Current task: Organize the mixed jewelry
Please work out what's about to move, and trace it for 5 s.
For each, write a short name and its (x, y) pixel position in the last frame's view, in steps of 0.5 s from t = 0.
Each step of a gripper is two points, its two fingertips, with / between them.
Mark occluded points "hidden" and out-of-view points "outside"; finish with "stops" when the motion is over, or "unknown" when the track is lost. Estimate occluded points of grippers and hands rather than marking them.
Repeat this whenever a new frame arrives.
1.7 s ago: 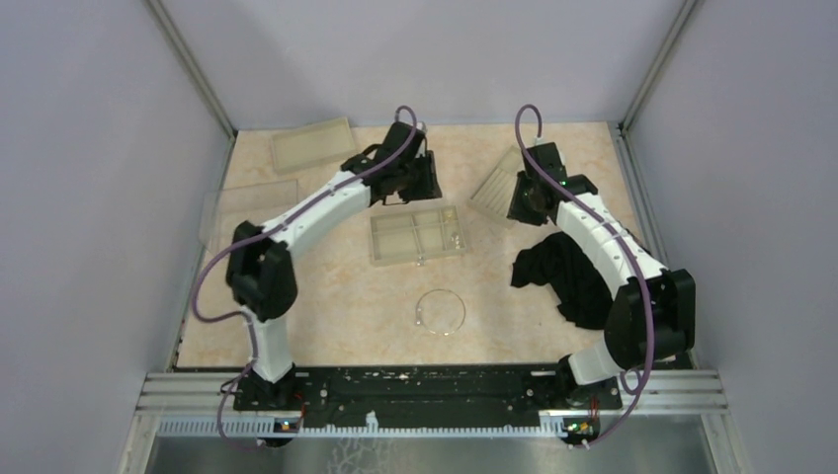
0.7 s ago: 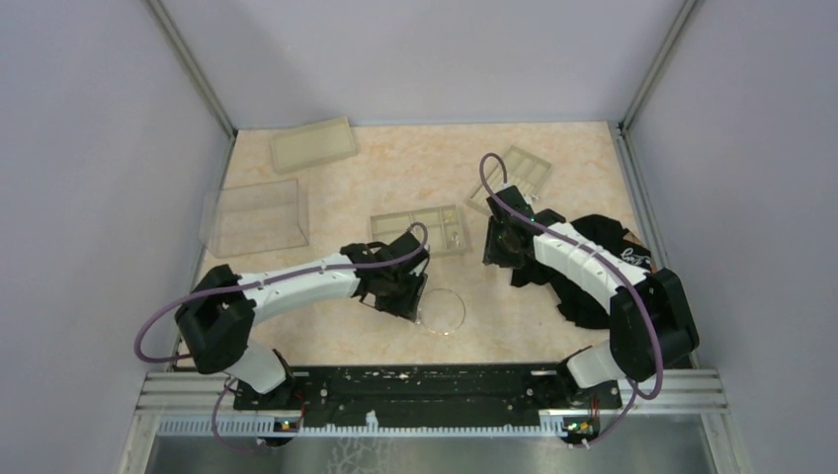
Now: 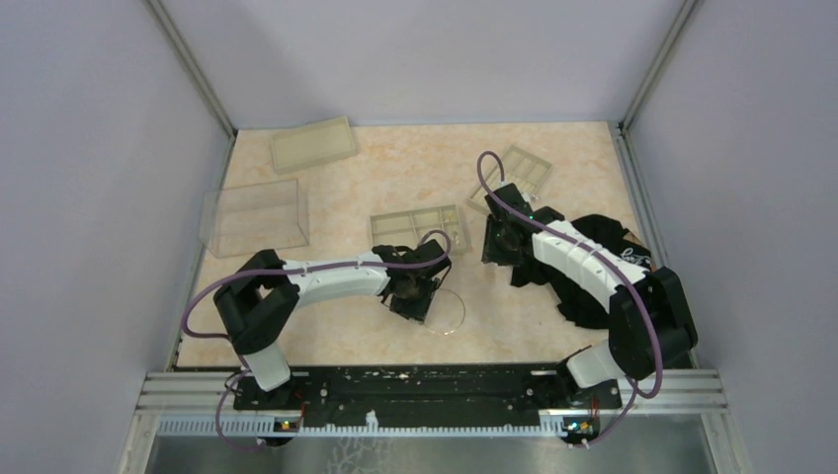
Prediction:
thin silver bangle: (440, 312) (439, 312) (438, 312) (420, 289) (381, 237) (342, 185) (314, 147) (314, 146) (314, 145) hidden hidden
plain beige tray: (313, 145) (313, 145) (313, 145) (313, 145) (313, 145) (313, 145) (313, 145) (313, 145) (313, 145) (314, 146) (330, 154)
robot's left gripper: (410, 317)/(422, 321) (412, 317)/(421, 320) (414, 319)/(419, 321) (415, 304)/(416, 305) (389, 241)/(390, 241) (336, 182)/(337, 181) (312, 145)/(313, 145) (306, 143)/(307, 142) (306, 152)/(307, 151) (308, 153)/(317, 147) (336, 161)/(345, 157)
robot's right gripper: (488, 259)/(499, 261) (487, 259)/(499, 260) (487, 259)/(498, 261) (487, 255)/(498, 257) (506, 236)/(517, 239) (517, 228)/(528, 232) (515, 233)/(527, 237) (510, 230)/(522, 233) (507, 229)/(519, 232) stops

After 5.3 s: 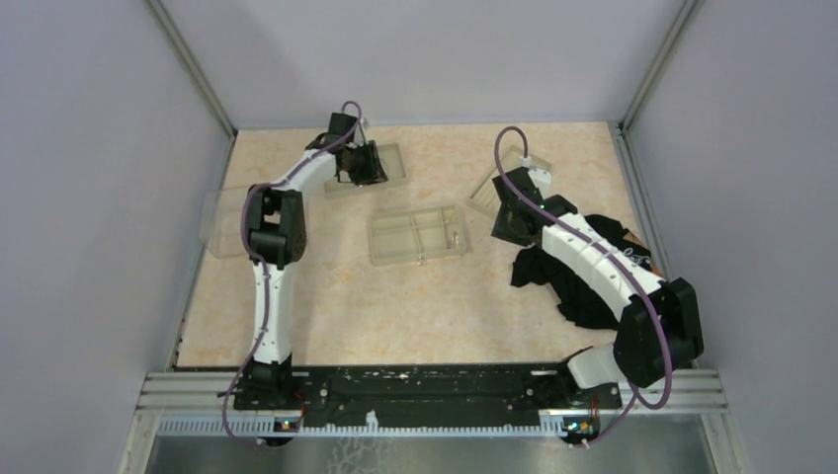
plain beige tray: (364, 170) (413, 196) stops
clear plastic box: (257, 217) (257, 217) (257, 217) (257, 217) (257, 217) (272, 228) (300, 248) (318, 261) (303, 254) (300, 251) (318, 256)
robot's left gripper: (378, 183)/(387, 180) (426, 214)/(439, 214) (395, 152)/(417, 154) (246, 187)/(272, 173) (202, 180)/(225, 162) (195, 196)/(218, 180) (229, 236)/(248, 217) (261, 249)/(282, 231) (254, 225)/(277, 209) (241, 234)/(264, 217) (267, 256)/(287, 236)
robot's right gripper: (502, 232)/(512, 235) (505, 233)/(515, 237) (507, 233)/(517, 236) (497, 239)/(508, 242) (492, 242)/(502, 244) (492, 245)/(502, 247) (488, 243)/(498, 245) (424, 260)/(432, 258) (367, 281)/(374, 277) (342, 215)/(351, 213) (417, 211)/(427, 210)

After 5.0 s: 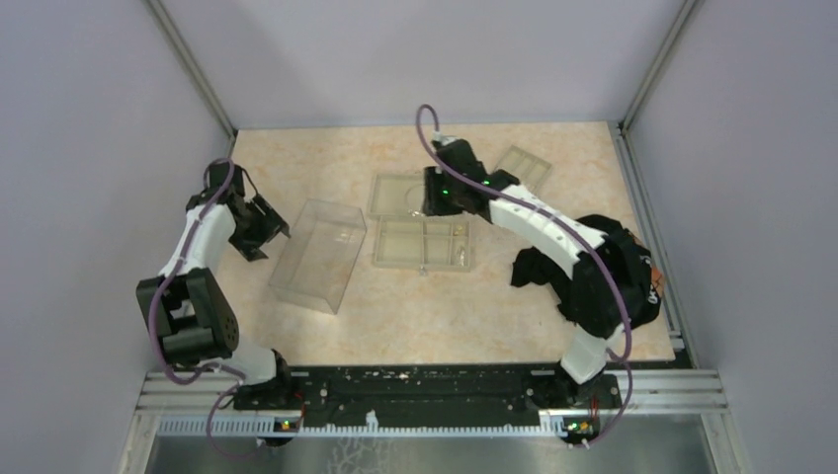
beige compartment tray with earrings: (423, 244) (423, 244) (424, 242) (427, 250) (426, 265) (426, 266) (426, 269) (439, 277) (460, 280) (459, 274) (456, 269)
clear plastic box: (319, 257) (319, 257) (319, 257) (319, 257) (319, 257) (319, 257) (319, 257) (327, 258) (355, 262) (368, 263) (369, 263)
robot's left gripper: (268, 255)/(288, 235) (284, 189)/(312, 174) (279, 186)/(309, 170) (275, 186)/(305, 170) (283, 190)/(314, 176) (249, 212)/(278, 194) (236, 234)/(263, 213) (258, 268)/(284, 248) (298, 273)/(322, 254) (302, 252)/(327, 237) (311, 243)/(335, 228)
robot's right gripper: (424, 209)/(435, 208) (434, 230)/(447, 231) (398, 250)/(411, 248) (396, 276)/(407, 273) (444, 268)/(461, 266) (464, 266)/(481, 276) (458, 276)/(465, 281) (472, 274)/(473, 275) (495, 268)/(496, 268) (470, 249)/(470, 249) (476, 246)/(476, 246)

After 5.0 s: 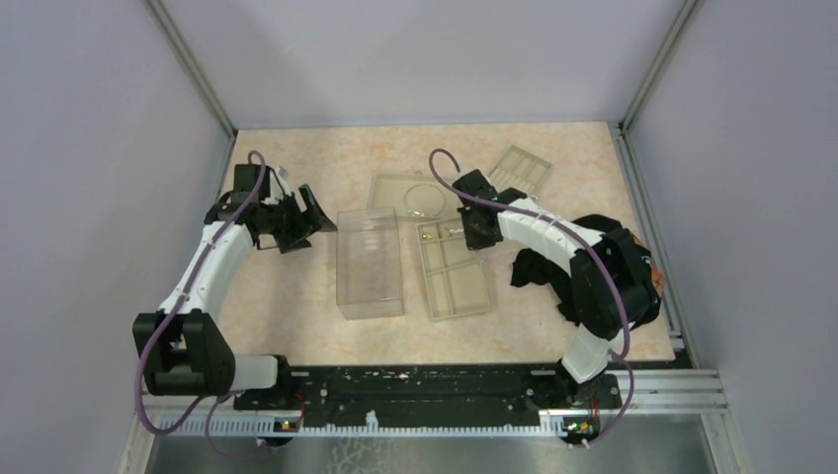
beige compartment tray with earrings: (456, 268) (457, 261) (448, 262) (436, 267) (433, 271) (433, 271) (433, 270) (432, 270) stops
robot's left gripper: (311, 243)/(335, 228) (322, 225)/(344, 209) (333, 208)/(353, 193) (352, 210)/(372, 197) (347, 211)/(369, 197) (320, 211)/(342, 196) (325, 252)/(347, 235) (327, 257)/(349, 241) stops
robot's right gripper: (477, 246)/(478, 246) (480, 238)/(481, 238) (470, 239)/(471, 239) (462, 251)/(463, 251) (459, 256)/(460, 256) stops

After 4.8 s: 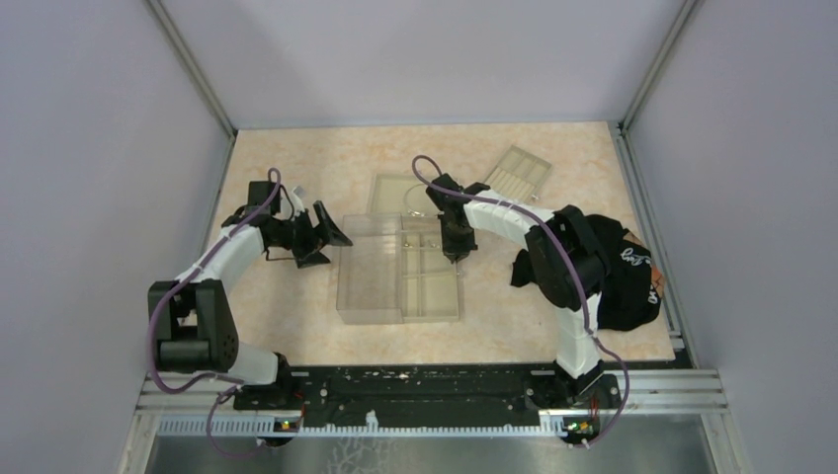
beige compartment tray with earrings: (428, 272) (423, 275) (406, 276) (392, 279) (392, 279) (374, 277) (381, 275) stops
beige ridged ring tray: (509, 185) (509, 185) (509, 185) (509, 185) (509, 185) (509, 185) (509, 185) (509, 185) (508, 188) (501, 202) (460, 226)
robot's left gripper: (330, 259)/(351, 243) (333, 262)/(353, 246) (334, 265)/(353, 248) (331, 259)/(351, 243) (304, 273)/(325, 252) (321, 291)/(342, 272) (317, 260)/(340, 242) (308, 233)/(332, 216) (307, 233)/(331, 216) (310, 235)/(333, 218) (324, 251)/(345, 235)
robot's right gripper: (455, 260)/(455, 260) (448, 261)/(449, 261) (443, 265)/(443, 265) (414, 258)/(433, 261) (440, 260)/(440, 260) (403, 266)/(404, 266) (432, 239)/(441, 242) (518, 194)/(534, 205) (526, 202)/(530, 205) (531, 213)/(532, 213) (494, 230)/(494, 230)

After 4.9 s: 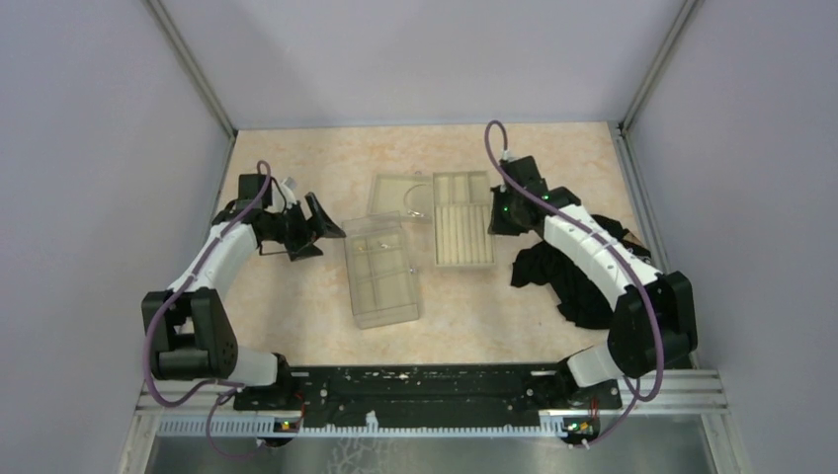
beige ridged ring tray: (462, 220) (447, 267) (438, 262) (434, 260) (431, 262) (428, 264) (426, 266) (423, 264) (421, 262) (399, 266) (388, 269)
robot's left gripper: (323, 250)/(345, 234) (336, 255)/(355, 239) (341, 258)/(361, 243) (346, 258)/(365, 243) (348, 259)/(368, 243) stops
robot's right gripper: (494, 229)/(495, 229) (477, 268)/(478, 268) (465, 261)/(465, 261) (461, 262)/(461, 262) (457, 266)/(457, 266) (457, 266)/(457, 266) (454, 266)/(455, 266) (454, 268)/(455, 268) (450, 264)/(451, 264) (425, 270)/(425, 270) (410, 263)/(424, 264)

